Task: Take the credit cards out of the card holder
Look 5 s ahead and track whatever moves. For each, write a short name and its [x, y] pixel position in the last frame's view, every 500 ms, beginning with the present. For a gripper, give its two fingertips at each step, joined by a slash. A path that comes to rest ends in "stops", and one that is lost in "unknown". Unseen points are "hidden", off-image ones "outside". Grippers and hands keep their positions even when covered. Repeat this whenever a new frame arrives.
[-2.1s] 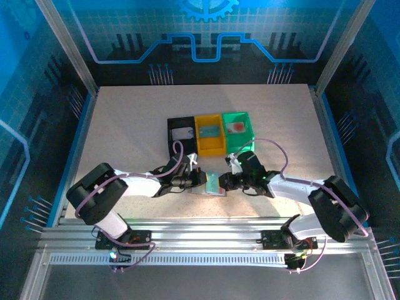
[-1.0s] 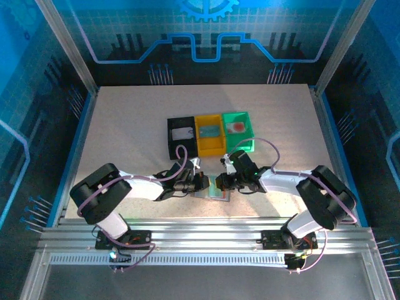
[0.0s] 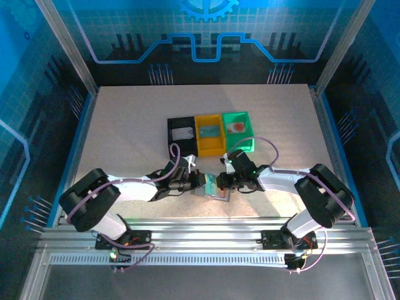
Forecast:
teal VIP card: [211, 184] [207, 178] [202, 181] [202, 182] [203, 182] [203, 182] [205, 182] [207, 188] [205, 196] [204, 192] [203, 187]
robot's left gripper: [206, 179]/[206, 179] [202, 173]/[202, 173] [196, 179]/[196, 179] [197, 177]/[197, 177] [198, 178]/[198, 178] [197, 178]/[197, 178] [193, 180]/[197, 179] [183, 181]/[194, 185] [188, 191]/[198, 196] [197, 195]/[202, 198] [200, 197]/[200, 197]
robot's right gripper: [218, 183]/[218, 183] [220, 183]/[221, 183] [213, 184]/[219, 181] [208, 185]/[214, 182] [205, 187]/[208, 185] [207, 184]/[208, 184] [210, 184]/[210, 184] [212, 192]/[212, 192] [209, 198]/[209, 198] [209, 200]/[209, 200] [209, 202]/[209, 202]

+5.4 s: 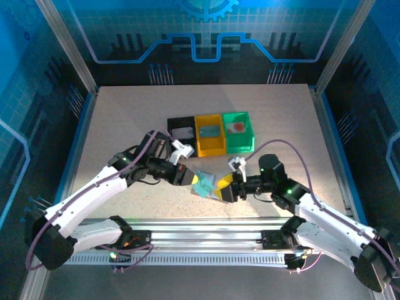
teal VIP card: [202, 184] [203, 179] [204, 174] [204, 170] [204, 165] [214, 142] [215, 136] [210, 131] stops
robot's left gripper: [197, 181]/[197, 181] [195, 172]/[195, 172] [197, 171]/[197, 171] [198, 169]/[198, 169] [195, 170]/[199, 169] [159, 154]/[178, 157] [137, 159]/[161, 161] [126, 162]/[151, 164] stops
robot's right gripper: [215, 192]/[218, 185] [218, 183]/[220, 178] [213, 179]/[214, 177] [212, 176]/[213, 175] [211, 171]/[211, 171] [222, 147]/[222, 147] [221, 139]/[221, 139] [213, 133]/[213, 133] [212, 129]/[212, 129] [210, 132]/[210, 132] [210, 128]/[210, 128]

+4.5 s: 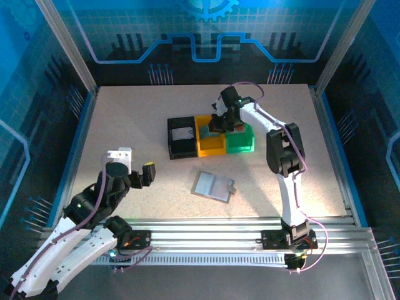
robot's left gripper: [125, 162]/[150, 164] [125, 161]/[150, 163] [124, 161]/[150, 163] [124, 161]/[150, 163] [127, 162]/[152, 164] [141, 163]/[164, 168] [151, 169]/[173, 172] [165, 175]/[186, 176] [175, 180]/[196, 181] [181, 182]/[202, 182] [181, 188]/[202, 185]
robot's right gripper: [210, 132]/[210, 132] [210, 128]/[210, 128] [210, 127]/[211, 128] [210, 123]/[212, 124] [210, 117]/[218, 117] [223, 155]/[238, 154] [223, 177]/[237, 176] [220, 184]/[229, 184] [223, 185]/[230, 185] [223, 187]/[228, 187] [221, 180]/[227, 180]

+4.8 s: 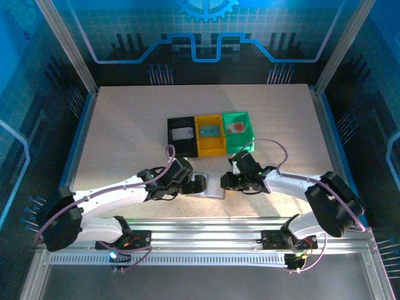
robot's left gripper: [181, 186]/[202, 184] [180, 190]/[201, 186] [181, 191]/[200, 185] [182, 192]/[201, 185] [178, 186]/[197, 179] [170, 188]/[180, 185] [176, 189]/[184, 186] [177, 191]/[184, 189] stops
robot's right gripper: [222, 184]/[225, 184] [219, 182]/[226, 182] [215, 187]/[222, 188] [214, 188]/[222, 189] [213, 187]/[219, 188] [213, 187]/[218, 188] stops

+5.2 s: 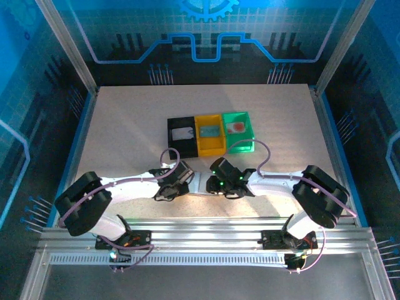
robot's right gripper: [209, 187]/[214, 187] [195, 179]/[199, 179] [193, 182]/[198, 182] [199, 178]/[204, 179] [197, 183]/[202, 183] [197, 183]/[201, 183] [198, 182]/[202, 182] [197, 182]/[201, 182] [197, 182]/[199, 182] [199, 181]/[199, 181] [204, 181]/[204, 181]

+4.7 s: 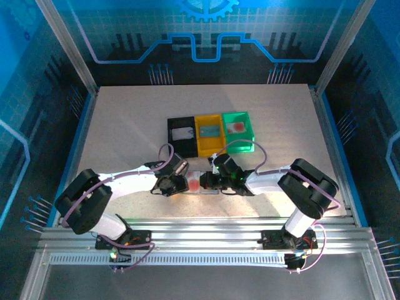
white card with red circle: [194, 182] [200, 179] [206, 176] [204, 178] [201, 181] [198, 185] [196, 184] [194, 183] [192, 180] [189, 175] [188, 173]
robot's left gripper: [177, 191]/[185, 189] [177, 191]/[185, 189] [176, 185]/[184, 182] [177, 175]/[188, 172] [189, 175]/[197, 173] [194, 177]/[200, 176] [198, 177]/[200, 177] [199, 176]/[199, 176] [187, 170]/[187, 170] [184, 167]/[185, 167] [183, 164]/[183, 164]
robot's right gripper: [200, 181]/[200, 181] [206, 179]/[206, 179] [212, 176]/[212, 176] [211, 179]/[211, 179] [206, 182]/[206, 182] [204, 184]/[204, 184] [203, 184]/[203, 184] [206, 182]/[206, 182] [215, 173]/[219, 172] [201, 181]/[206, 180] [194, 179]/[198, 180]

